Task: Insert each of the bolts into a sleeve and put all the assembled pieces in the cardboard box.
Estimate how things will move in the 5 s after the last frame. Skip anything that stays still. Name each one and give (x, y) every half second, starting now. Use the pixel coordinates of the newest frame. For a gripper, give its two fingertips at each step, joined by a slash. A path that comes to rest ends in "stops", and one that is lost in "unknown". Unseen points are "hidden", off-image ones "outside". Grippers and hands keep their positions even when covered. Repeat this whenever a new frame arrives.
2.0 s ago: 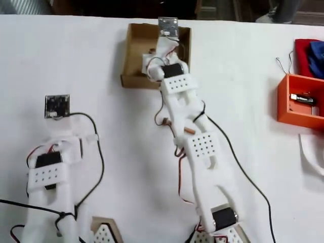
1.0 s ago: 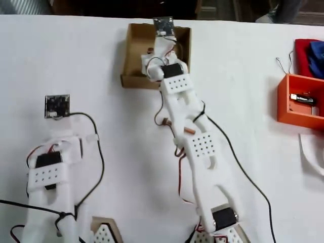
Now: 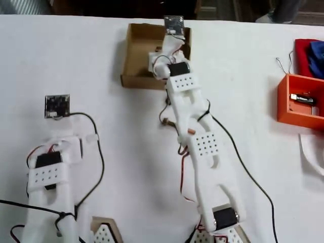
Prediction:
copper bolt assembled with black sleeve: (159, 56) (158, 56) (152, 60) (143, 66) (136, 71) stops
black sleeve: (172, 99) (172, 99) (172, 99) (172, 99) (172, 99) (172, 99) (172, 99) (172, 99) (172, 100) (172, 103) (172, 105)
right gripper: (155, 56)/(165, 56) (154, 57)/(163, 57) (156, 57)/(166, 57) (159, 57)/(171, 57) (162, 60)/(175, 60) (163, 76)/(177, 77) (164, 93)/(179, 95) (165, 97)/(181, 99) (166, 100)/(182, 103) (167, 101)/(179, 104) (167, 102)/(176, 105)

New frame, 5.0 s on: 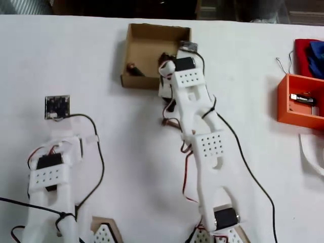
black sleeve: (172, 105) (161, 107) (162, 128) (169, 148) (173, 148) (174, 148) (174, 148) (174, 148) (175, 147) hidden hidden
left gripper: (65, 155)/(72, 155) (65, 155)/(72, 155) (65, 155)/(72, 155) (65, 155)/(72, 155) (65, 155)/(72, 155) (65, 155)/(72, 155) (65, 155)/(72, 155) (65, 155)/(72, 155) (66, 151)/(73, 152) (81, 141)/(89, 141) (117, 132)/(128, 127)
right gripper: (167, 102)/(176, 105) (157, 104)/(166, 104) (157, 126)/(166, 124) (164, 147)/(173, 144) (167, 149)/(178, 144) (168, 149)/(180, 144) (169, 148)/(179, 144) (169, 147)/(178, 143) (183, 131)/(193, 128) (214, 108)/(224, 106) (239, 108)/(249, 109)

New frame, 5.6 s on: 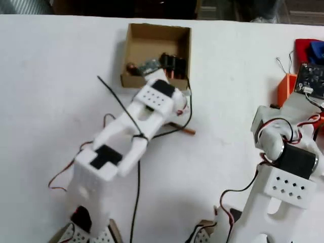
black sleeve: (274, 108) (275, 107) (275, 107) (275, 106) (275, 106) (261, 101) (254, 99) (253, 99) (254, 100) (224, 104) (187, 109)
copper bolt: (179, 127) (178, 128) (178, 129) (178, 131) (158, 131) (115, 117) (104, 115) (106, 115) (99, 96) (95, 97) (91, 104)
left gripper: (160, 120)/(175, 111) (163, 124)/(174, 116) (165, 127)/(173, 120) (168, 130)/(173, 125) (153, 126)/(159, 123) (113, 110)/(119, 112) (103, 105)/(110, 109) (106, 105)/(112, 109) (98, 88)/(105, 92) (91, 90)/(100, 93) (85, 99)/(95, 100)
right gripper: (269, 109)/(280, 111) (269, 109)/(280, 111) (269, 108)/(281, 110) (270, 107)/(281, 109) (270, 107)/(281, 109) (255, 102)/(267, 104) (248, 100)/(260, 102) (247, 100)/(259, 102) (246, 100)/(260, 102) (216, 103)/(230, 103) (180, 107)/(192, 104)

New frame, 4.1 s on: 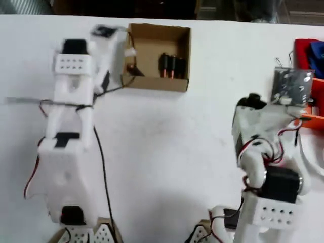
black sleeve: (254, 100) (217, 105) (180, 110) (169, 108) (168, 107) (171, 107) stops
copper bolt: (98, 91) (94, 98) (90, 105) (113, 83) (154, 85) (166, 89) (157, 84) (162, 82) (165, 90) (167, 96) (169, 101)
left gripper: (96, 84)/(103, 88) (90, 92)/(99, 94) (84, 100)/(94, 101) (99, 76)/(114, 74) (141, 74)/(157, 75) (153, 76)/(169, 77) (144, 71)/(159, 72) (150, 69)/(165, 72) (155, 77)/(169, 80) (157, 84)/(171, 87) (161, 90)/(175, 93)
right gripper: (246, 100)/(261, 102) (209, 104)/(223, 103) (173, 108)/(185, 105) (161, 106)/(174, 102) (160, 106)/(173, 102) (164, 105)/(176, 101) stops

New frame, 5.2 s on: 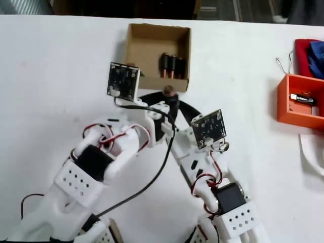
black sleeve: (172, 107) (171, 108) (180, 88) (183, 40) hidden hidden hidden hidden hidden (154, 66) (156, 64)
copper bolt: (171, 103) (171, 108) (180, 88) (183, 41) hidden (158, 49) (155, 53) (155, 57) (155, 59) (155, 65) (156, 67)
left gripper: (163, 93)/(177, 96) (145, 73)/(176, 76) (99, 64)/(118, 64) (49, 112)/(60, 110) (61, 150)/(69, 150) (66, 162)/(73, 162) (66, 163)/(73, 162) (66, 163)/(73, 162) (66, 163)/(73, 162) (66, 163)/(73, 162) (50, 129)/(58, 129)
right gripper: (164, 105)/(177, 101) (163, 105)/(176, 102) (173, 86)/(186, 83) (173, 39)/(186, 39) (161, 43)/(171, 44) (154, 50)/(163, 50) (151, 55)/(160, 54) (150, 58)/(160, 58) (150, 60)/(160, 60) (153, 57)/(164, 57) (178, 38)/(191, 40)

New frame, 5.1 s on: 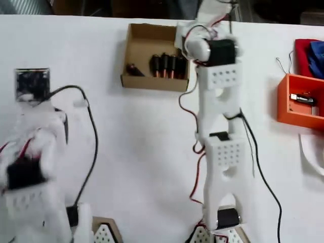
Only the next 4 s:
left gripper: (45, 118)/(53, 118) (48, 133)/(55, 133) (64, 153)/(71, 153) (83, 171)/(90, 172) (85, 176)/(92, 177) (80, 180)/(88, 180) stops
right gripper: (186, 33)/(199, 35) (244, 18)/(266, 24) (223, 98)/(238, 100) (206, 163)/(214, 162) (205, 167)/(213, 166) (205, 170)/(212, 169) stops

